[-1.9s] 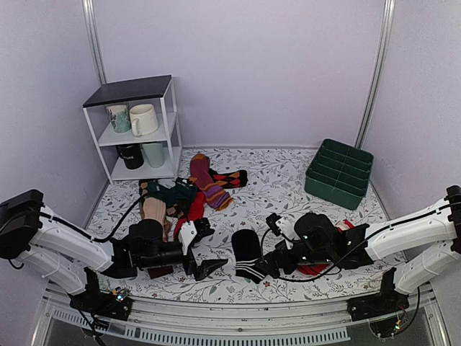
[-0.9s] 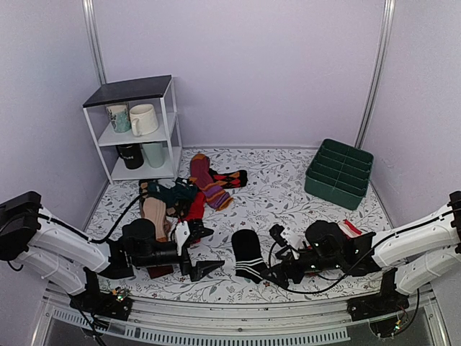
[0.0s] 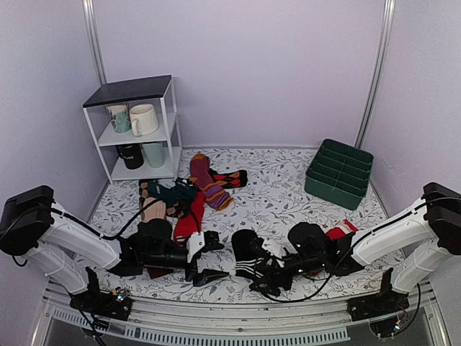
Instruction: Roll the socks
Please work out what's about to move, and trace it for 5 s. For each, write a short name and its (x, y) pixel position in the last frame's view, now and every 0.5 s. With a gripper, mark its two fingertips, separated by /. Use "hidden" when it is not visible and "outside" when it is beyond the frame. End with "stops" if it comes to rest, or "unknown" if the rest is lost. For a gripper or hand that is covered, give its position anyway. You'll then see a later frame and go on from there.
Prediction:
robot's left gripper: (223, 248)/(228, 275) (225, 249)/(229, 274) (225, 249)/(229, 274) (229, 249)/(231, 276) (229, 250)/(231, 276) (229, 252)/(231, 278) (229, 253)/(231, 278) (232, 255)/(232, 279) (240, 261)/(237, 285) (240, 266)/(238, 289) (241, 271)/(239, 289)
robot's right gripper: (250, 288)/(257, 268) (249, 286)/(258, 269) (251, 276)/(253, 274) (244, 282)/(255, 269) (253, 284)/(264, 269) (253, 277)/(264, 261) (255, 283)/(263, 271) (258, 280)/(259, 278) (254, 283)/(256, 282) stops

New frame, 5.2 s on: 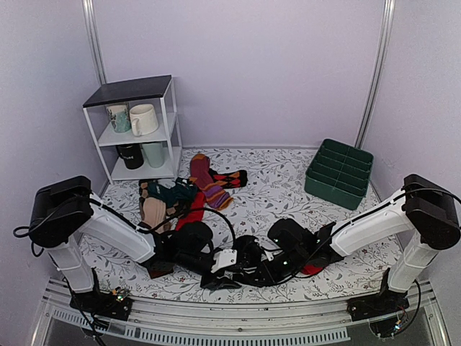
black sock pair with white stripes: (247, 261) (246, 263) (244, 264) (238, 265) stops
robot's left gripper: (241, 273)/(240, 287) (238, 276)/(237, 291) (238, 281)/(238, 282) stops
robot's right gripper: (252, 285)/(254, 284) (252, 286)/(254, 285) (252, 287)/(254, 287) (249, 279)/(257, 274) (251, 281)/(258, 266) (247, 294)/(252, 276) (247, 299)/(251, 282) (248, 298)/(252, 282) (250, 292)/(253, 279) (253, 292)/(255, 285) (251, 293)/(256, 275)

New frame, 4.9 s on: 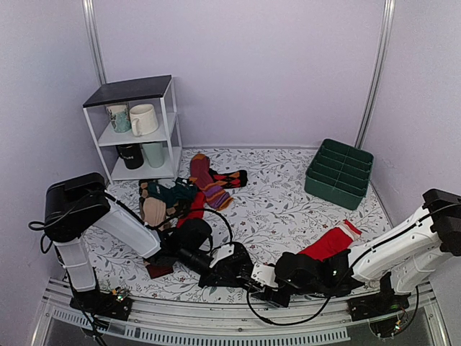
robot's left gripper: (237, 285)/(237, 285) (237, 285)/(237, 285) (237, 285)/(237, 285) (237, 284)/(237, 284) (218, 273)/(218, 278) (227, 276)/(227, 284) (237, 277)/(237, 285) (238, 274)/(238, 286) (240, 274)/(240, 287) (242, 274)/(242, 287) (246, 282)/(246, 283)
robot's right gripper: (252, 294)/(257, 277) (249, 297)/(252, 279) (248, 298)/(252, 279) (250, 285)/(251, 283) stops

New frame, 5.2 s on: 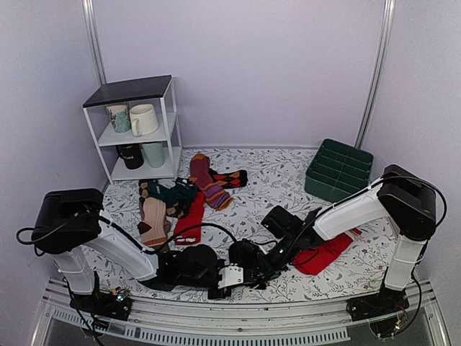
robot's left gripper: (246, 283)/(246, 284) (241, 284)/(241, 285) (240, 285)/(240, 285) (240, 285)/(240, 286) (240, 285)/(240, 286) (240, 285)/(240, 286) (239, 284)/(239, 285) (222, 265)/(226, 278) (216, 272)/(217, 286) (230, 277)/(229, 291) (236, 279)/(235, 294)
robot's right gripper: (251, 286)/(252, 285) (247, 280)/(250, 277) (258, 281)/(260, 269) (248, 297)/(248, 283) (246, 297)/(247, 283) (245, 295)/(247, 280) (243, 287)/(243, 286) (243, 289)/(243, 288) (243, 287)/(243, 287) (246, 287)/(247, 286) (247, 287)/(248, 287)

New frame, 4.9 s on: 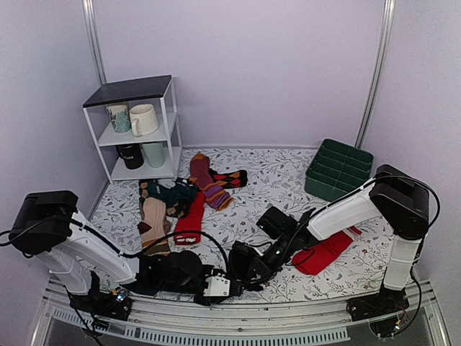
black sock pair with white stripes: (243, 270) (243, 270) (243, 270) (243, 270) (243, 269) (238, 269) (233, 268) stops
robot's left gripper: (235, 280)/(234, 294) (240, 283)/(239, 296) (242, 284)/(242, 289) (236, 282)/(237, 292) (236, 287)/(236, 288) stops
robot's right gripper: (247, 287)/(248, 287) (247, 287)/(248, 287) (247, 287)/(248, 287) (247, 288)/(248, 288) (247, 288)/(247, 288) (243, 276)/(246, 273) (241, 281)/(242, 269) (243, 294)/(244, 281) (245, 288)/(246, 275) (245, 285)/(246, 272) (245, 284)/(245, 272)

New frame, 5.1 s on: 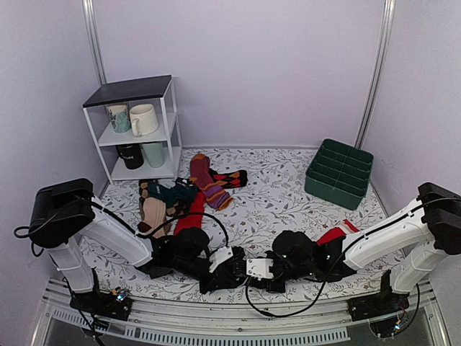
robot's left gripper: (235, 286)/(235, 287) (235, 287)/(235, 287) (235, 286)/(235, 287) (211, 263)/(214, 270) (204, 271)/(205, 277) (234, 283)/(234, 290) (236, 287)/(235, 295) (234, 283)/(235, 294) (237, 281)/(238, 291) (238, 285)/(238, 290) (231, 284)/(233, 290)
robot's right gripper: (245, 284)/(246, 271) (246, 289)/(245, 277) (244, 284)/(244, 283) (243, 291)/(243, 290) (244, 287)/(244, 287) stops

